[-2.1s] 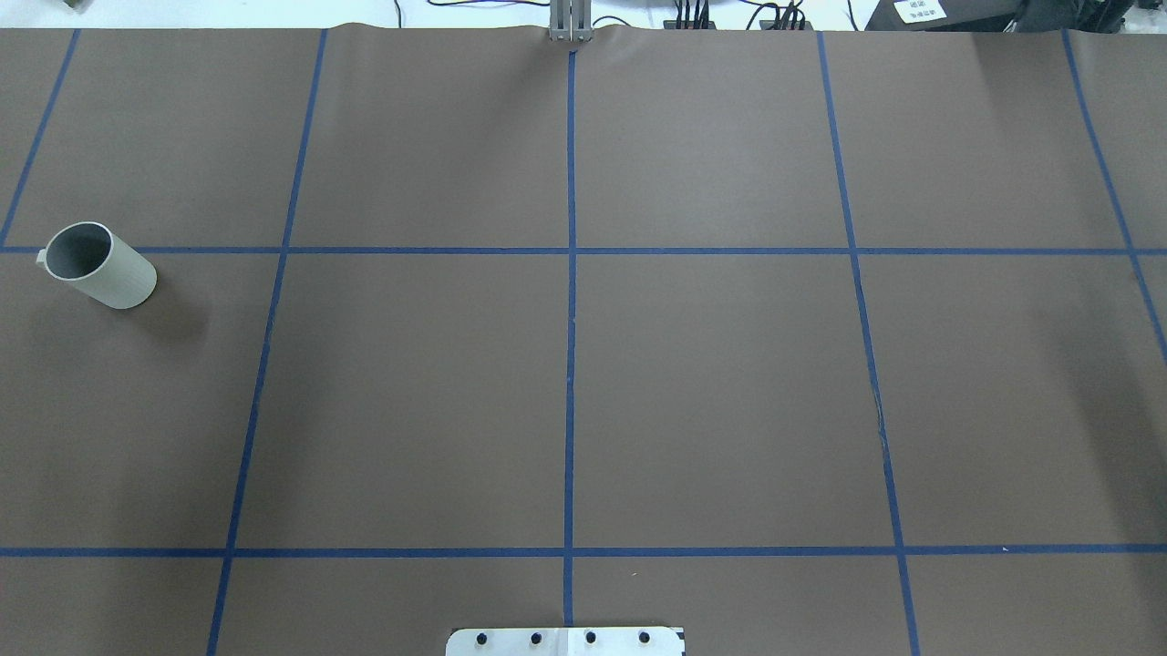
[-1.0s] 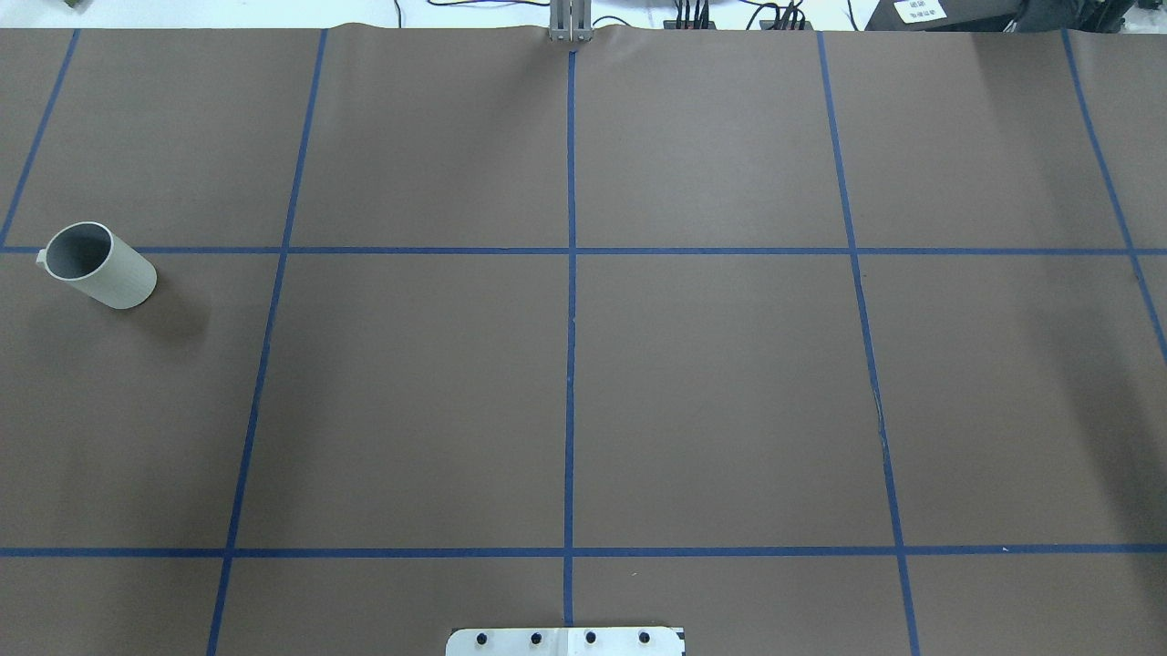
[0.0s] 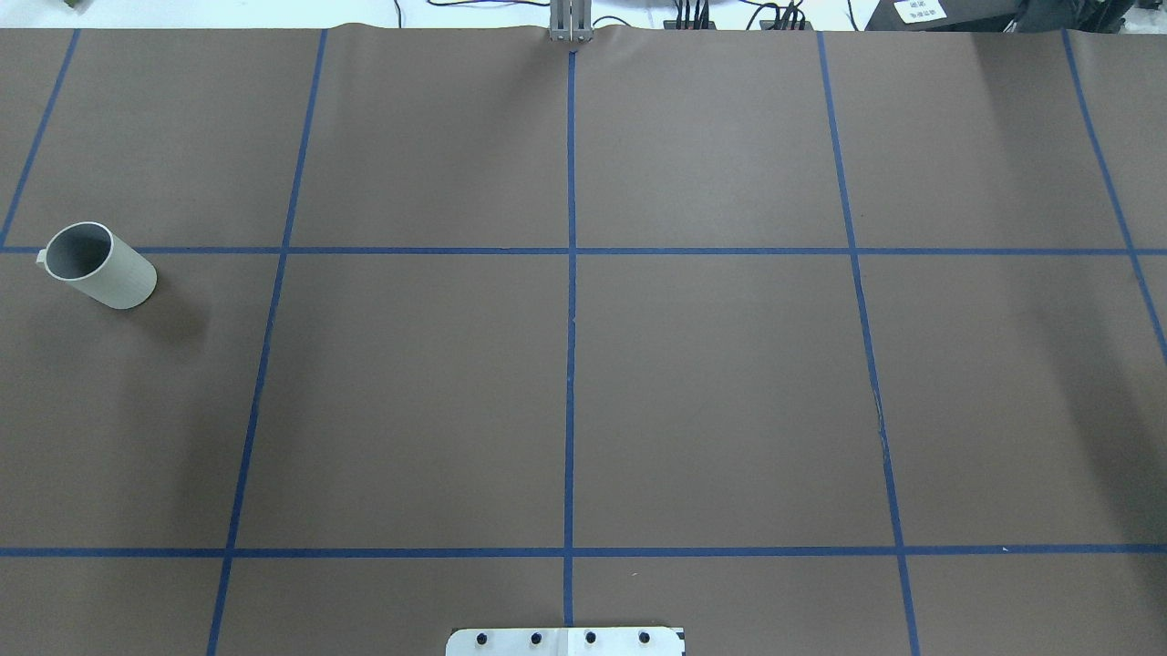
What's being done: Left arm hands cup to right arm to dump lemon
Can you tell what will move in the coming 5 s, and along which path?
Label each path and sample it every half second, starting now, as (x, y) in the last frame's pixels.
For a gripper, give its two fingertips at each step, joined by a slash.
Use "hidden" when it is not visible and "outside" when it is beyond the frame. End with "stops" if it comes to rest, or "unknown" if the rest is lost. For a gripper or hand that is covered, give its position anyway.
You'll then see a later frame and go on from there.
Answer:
white mug: (100, 266) (100, 266) (100, 266) (100, 266) (100, 266) (100, 266) (99, 270) (107, 273) (131, 260) (178, 216) (239, 159)
robot's left gripper: outside outside outside/(14, 224) outside/(49, 245) (7, 271)/(59, 262) (23, 274)/(60, 268) (42, 276)/(59, 273) (55, 272)/(58, 272) (89, 251)/(92, 251) (153, 186)/(156, 186) (222, 122)/(226, 121)
robot's right gripper: outside (1148, 176)/outside (1071, 178)/(1135, 160) (1063, 179)/(1126, 162) (1062, 180)/(1124, 163) (1062, 181)/(1124, 164) (1062, 181)/(1125, 164) (1059, 178)/(1122, 159) (1020, 156)/(1076, 127) (953, 147)/(1004, 110) (807, 138)/(864, 89)

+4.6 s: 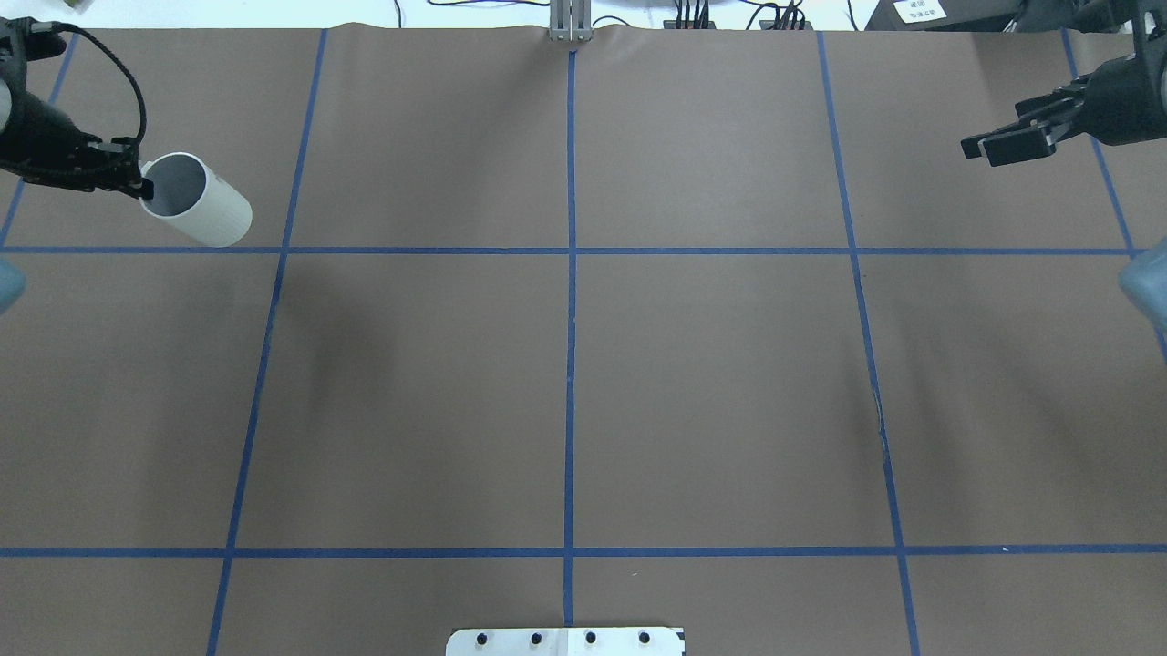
white mug: (195, 199) (254, 145) (347, 126) (446, 113) (497, 112) (521, 126) (533, 133) (541, 136) (547, 139) (553, 142) (558, 145)
robot's left gripper: (170, 169)/(173, 168) (246, 110)/(249, 109) (349, 95)/(352, 94) (423, 100)/(427, 99) (447, 106)/(451, 105) (474, 124)/(478, 123) (482, 130)/(485, 129) (492, 132)/(495, 131) (495, 136)/(498, 134) (501, 142)/(504, 141) (514, 148)/(517, 146)
robot's right gripper: (925, 142)/(978, 102) (758, 145)/(815, 94) (627, 159)/(684, 107) (550, 184)/(611, 132) (541, 196)/(600, 146) (530, 194)/(590, 143) stops

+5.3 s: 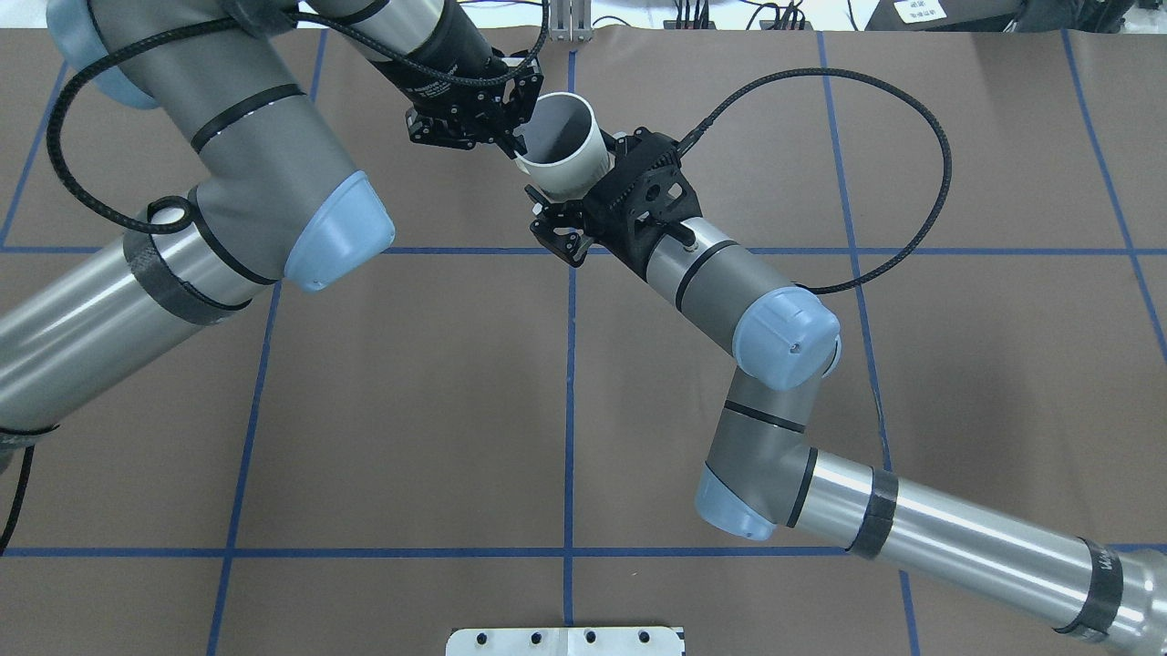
white mug: (562, 148) (565, 150) (565, 151) (569, 150) (630, 116) (775, 89) (936, 105) (1119, 187) hidden hidden hidden
robot's left gripper: (516, 151)/(519, 150) (518, 155)/(522, 154) (506, 161)/(529, 152) (450, 139)/(529, 105) (319, 113)/(402, 97) (118, 108)/(199, 120) outside/(72, 143) outside/(65, 150) outside/(63, 155) outside/(68, 149) outside/(70, 146)
robot's right gripper: (530, 189)/(590, 136) (531, 189)/(590, 136) (535, 186)/(589, 138) (540, 186)/(593, 138) (595, 149)/(653, 111) (732, 116)/(794, 85) (884, 130)/(947, 113) (1073, 191)/(1125, 187) outside outside outside

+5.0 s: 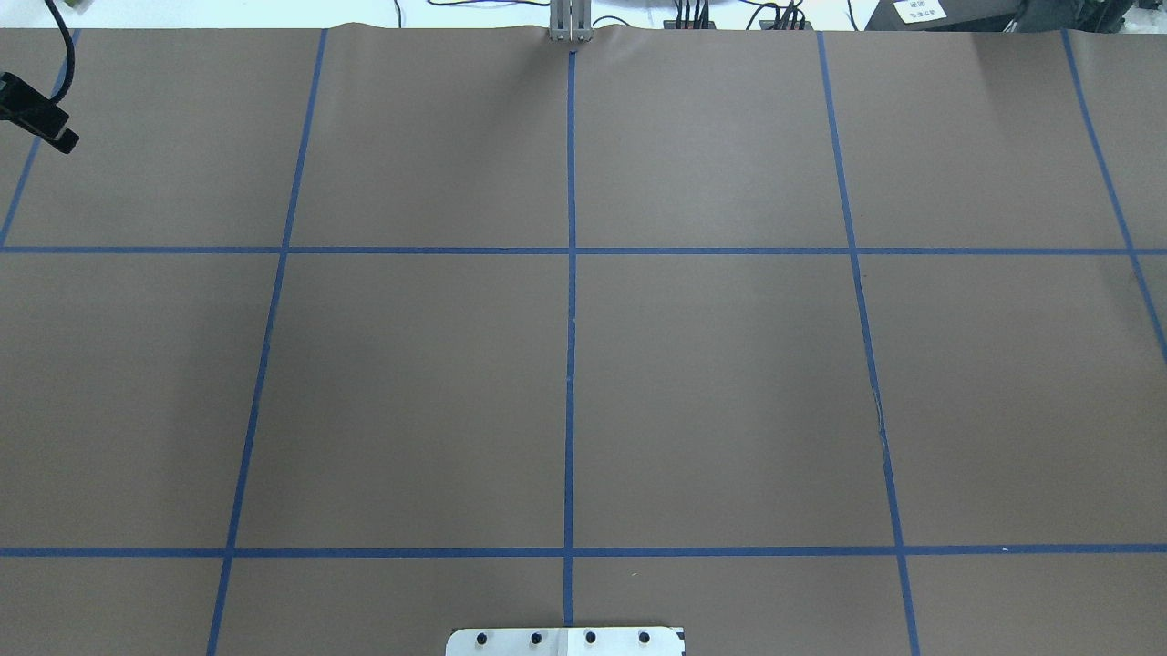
white mug: hidden hidden hidden hidden hidden hidden hidden hidden hidden (1163, 188) (1098, 128)
robot's left gripper: outside/(70, 146) outside/(71, 145) outside/(72, 144) (0, 110)/(74, 141) (1, 109)/(74, 141) (1, 110)/(74, 141) outside/(73, 142) outside/(71, 146) outside/(69, 150) outside/(73, 148) (18, 104)/(98, 124)
robot's right gripper: outside outside outside outside outside outside outside outside outside (1154, 175)/outside (990, 141)/(1045, 101)

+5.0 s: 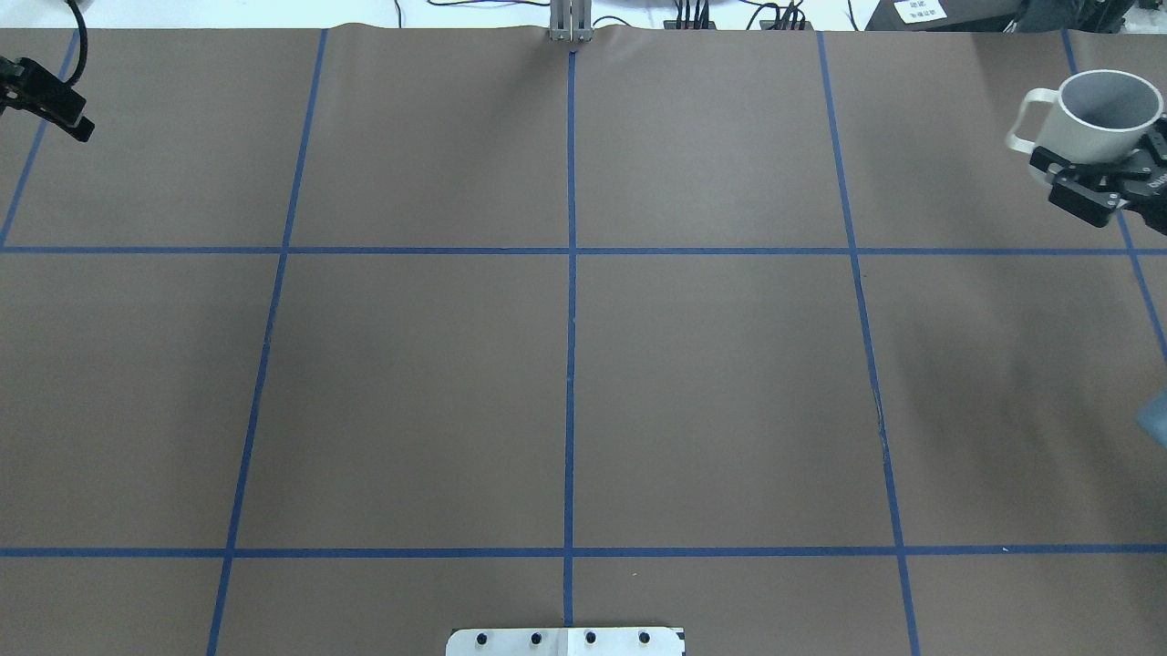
white mug: (1092, 122) (857, 107) (681, 97) (631, 98) (581, 99) (542, 103) (535, 115) (529, 128) stops
robot's left gripper: (26, 103)/(106, 121) (154, 106)/(232, 101) (278, 128)/(352, 98) (346, 137)/(420, 94) (380, 131)/(454, 85) (414, 131)/(483, 89) (449, 138)/(496, 111) (466, 145)/(499, 126) (471, 150)/(499, 134) (474, 151)/(498, 137) (482, 148)/(490, 144)
robot's right gripper: (972, 137)/(1027, 96) (765, 123)/(821, 84) (629, 129)/(690, 92) (554, 135)/(616, 100) (528, 136)/(588, 100) (519, 133)/(580, 97) (512, 150)/(574, 116) (507, 159)/(570, 125) stops

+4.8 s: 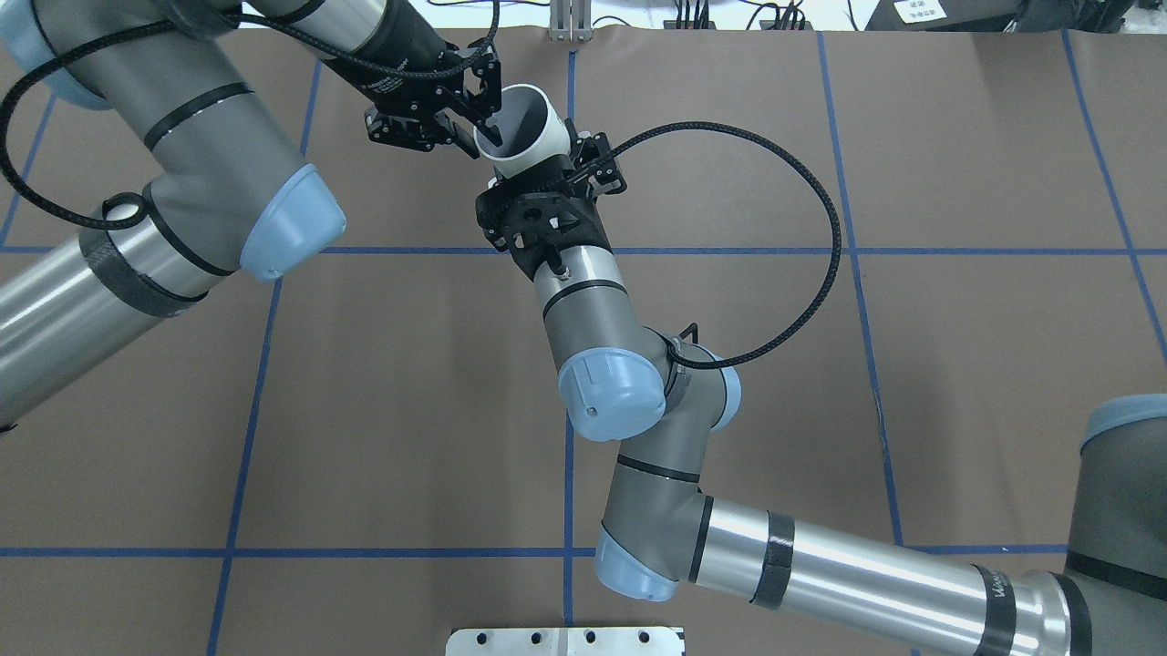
white mug: (525, 131) (528, 131) (533, 131) (535, 129) (537, 125) (533, 117) (472, 105) (379, 130) (263, 184) (174, 236) (128, 270)
robot's left gripper: (477, 151)/(496, 140) (485, 148)/(487, 146) (484, 148)/(487, 146) (492, 142)/(495, 140) (494, 132)/(496, 131) (475, 111)/(477, 110) (435, 95)/(437, 93) (341, 122)/(343, 121) (222, 171)/(225, 171) (120, 227)/(123, 228) (86, 258)/(89, 259)
robot's right gripper: (502, 160)/(565, 126) (500, 163)/(572, 124) (511, 166)/(584, 128) (507, 206)/(580, 167) (512, 223)/(587, 184) (529, 208)/(612, 168) (582, 162)/(664, 130) (647, 104)/(724, 78) (730, 104)/(803, 85) (829, 118)/(899, 100) (921, 115)/(991, 96)

